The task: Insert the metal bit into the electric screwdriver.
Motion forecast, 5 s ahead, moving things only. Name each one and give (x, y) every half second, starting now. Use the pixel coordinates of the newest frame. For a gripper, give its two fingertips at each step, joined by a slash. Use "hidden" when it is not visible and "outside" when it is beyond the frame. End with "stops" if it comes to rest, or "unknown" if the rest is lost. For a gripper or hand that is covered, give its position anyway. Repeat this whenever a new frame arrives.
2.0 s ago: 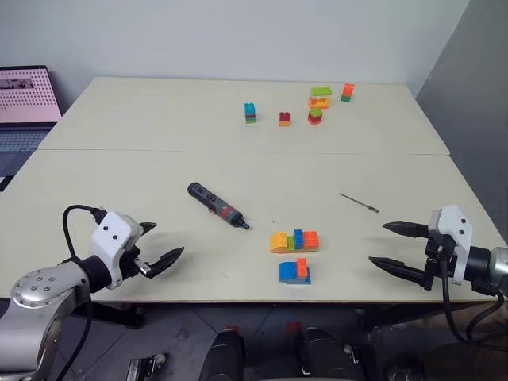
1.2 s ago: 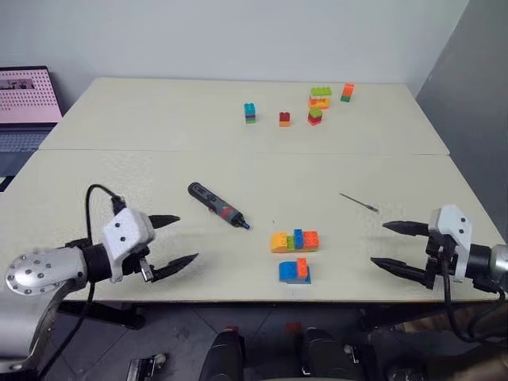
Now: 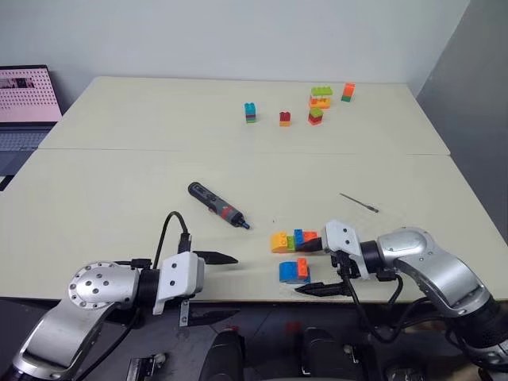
blue and orange brick stack: (294, 271) (295, 271) (349, 210) (394, 190) (398, 186) (396, 186) (398, 185) (403, 188) (401, 187) (394, 185) (394, 185)
long multicoloured brick assembly: (294, 241) (294, 241) (294, 241) (292, 241) (289, 240) (288, 240) (290, 239) (298, 235) (393, 217) (446, 223) (444, 224)
thin metal bit: (360, 202) (360, 202) hidden (356, 201) (353, 200) (352, 199) (352, 199) (355, 200) (354, 200) (349, 198) (349, 198)
left gripper: (239, 261)/(240, 310) (244, 257)/(246, 306) (257, 229)/(265, 274) (276, 209)/(288, 251) (260, 218)/(269, 260) (246, 235)/(251, 278) (246, 247)/(251, 291) (252, 239)/(257, 284) (279, 220)/(286, 264) (294, 219)/(300, 264) (275, 213)/(282, 255)
right gripper: (294, 248)/(294, 290) (295, 258)/(296, 278) (354, 199)/(349, 216) (399, 182)/(391, 193) (411, 165)/(396, 189) (348, 196)/(340, 231) (303, 224)/(304, 254) (311, 227)/(309, 247) (404, 219)/(394, 232) (457, 228)/(442, 237) (460, 213)/(431, 229)

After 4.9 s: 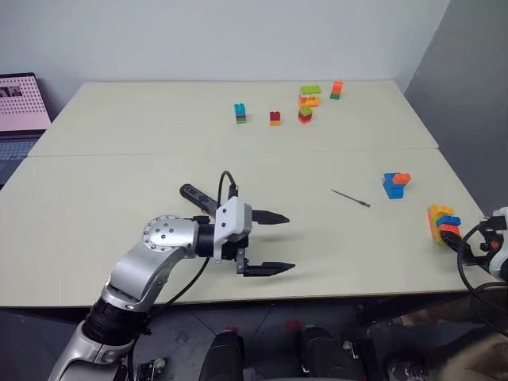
grey electric screwdriver: (210, 206) (209, 207) (214, 206) (214, 205) (214, 205) (220, 205) (268, 203) (281, 200) (271, 202) (273, 203) (275, 205)
left gripper: (290, 221)/(295, 265) (231, 191)/(238, 226) (236, 206)/(225, 230) (240, 217)/(220, 234) (239, 221)/(230, 230) (245, 217)/(239, 224) (285, 186)/(289, 198) (291, 172)/(301, 185) (273, 177)/(284, 187) (276, 179)/(287, 189) (279, 180)/(290, 191)
right gripper: (469, 221)/(440, 232) (423, 195)/(397, 226) (376, 216)/(359, 251) (348, 226)/(333, 265) (348, 226)/(333, 264) (351, 221)/(336, 260) (350, 201)/(335, 241) (348, 193)/(334, 232) (350, 194)/(337, 230) (351, 193)/(342, 216) (352, 193)/(347, 202)

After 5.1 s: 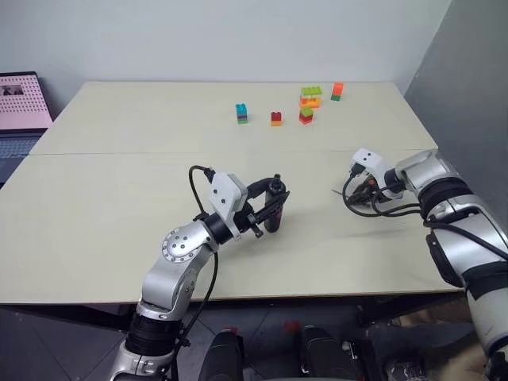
grey electric screwdriver: (275, 205) (275, 205) (271, 201) (266, 193) (261, 188) (260, 186) stops
thin metal bit: (351, 198) (348, 197) (324, 162) (298, 118) (279, 103) (269, 110) (260, 116) (258, 118) (259, 119) (258, 124) (258, 128)
left gripper: (279, 180)/(290, 191) (279, 179)/(291, 190) (275, 174)/(287, 184) (267, 165)/(281, 173) (261, 160)/(276, 167) (259, 158)/(274, 166) stops
right gripper: (352, 194)/(348, 202) (347, 193)/(344, 198) (325, 161)/(322, 164) (300, 118)/(295, 122) (281, 104)/(276, 108) (271, 110)/(266, 113) (261, 116)/(256, 119) (259, 118)/(254, 121) (261, 119)/(256, 122) (260, 124)/(255, 127) (260, 131)/(255, 134)

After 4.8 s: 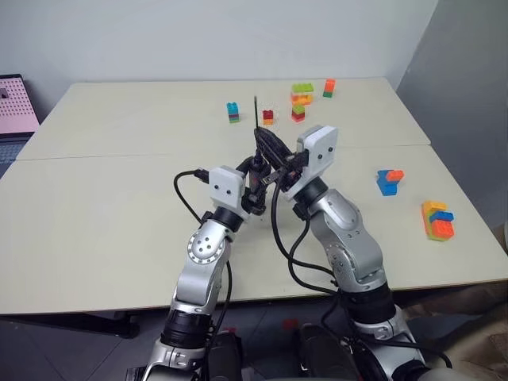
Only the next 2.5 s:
blue and orange brick stack: (390, 182) (390, 182) (390, 182) hidden (401, 187) hidden
long multicoloured brick assembly: (438, 221) (438, 221) (438, 221) hidden (451, 230) (451, 230)
grey electric screwdriver: (259, 183) (259, 183) (259, 182) (251, 166) (249, 171) (259, 190)
thin metal bit: (257, 127) (260, 130) (261, 130) (266, 119) (295, 164) (308, 203)
left gripper: (256, 156)/(271, 164) (256, 156)/(271, 164) (256, 156)/(272, 164) (252, 144)/(268, 153) (269, 165)/(271, 174) (282, 194)/(278, 203)
right gripper: (259, 127)/(254, 130) (262, 137)/(257, 141) (277, 128)/(261, 136) (324, 115)/(297, 132) (341, 165)/(329, 200) (348, 184)/(339, 220)

